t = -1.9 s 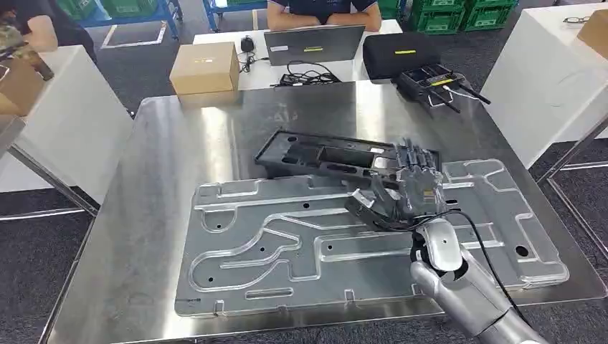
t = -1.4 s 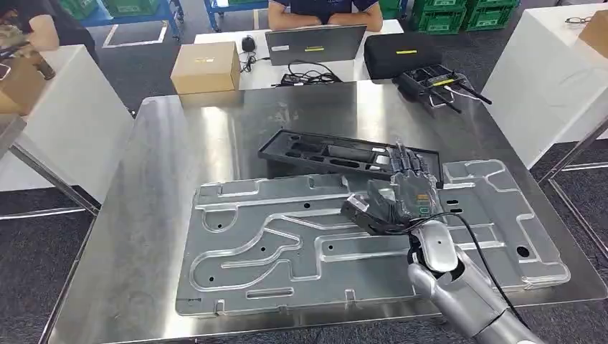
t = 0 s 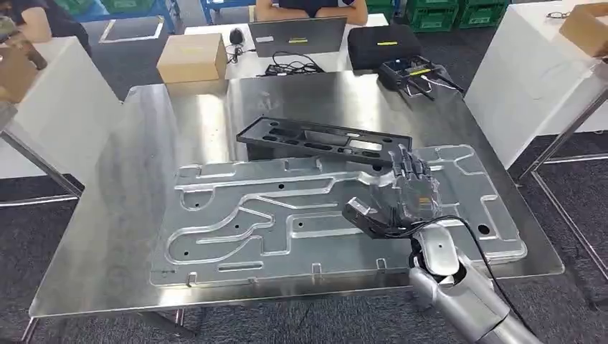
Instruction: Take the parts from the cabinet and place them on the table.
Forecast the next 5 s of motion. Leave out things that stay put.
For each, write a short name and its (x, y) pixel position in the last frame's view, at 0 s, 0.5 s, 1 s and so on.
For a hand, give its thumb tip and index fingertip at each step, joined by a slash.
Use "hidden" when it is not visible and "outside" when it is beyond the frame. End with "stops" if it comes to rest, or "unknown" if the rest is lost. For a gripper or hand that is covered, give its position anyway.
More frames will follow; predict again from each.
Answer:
long black plastic panel: (325, 143) (323, 124) (312, 106) (310, 92) (312, 79) (315, 71) (301, 64) (268, 63) (222, 67) (165, 79) (102, 96)
right robot hand: (371, 186)/(390, 152) (370, 185)/(388, 151) (380, 186)/(399, 151) (381, 195)/(399, 163) (379, 221)/(395, 194) outside outside outside outside outside outside

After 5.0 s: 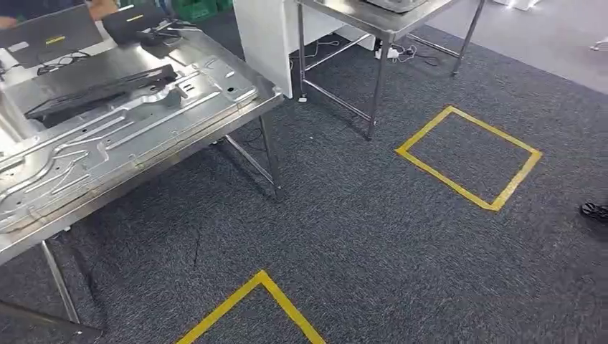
long black plastic panel: (102, 96) (60, 109) (18, 123) hidden hidden hidden hidden hidden hidden hidden hidden

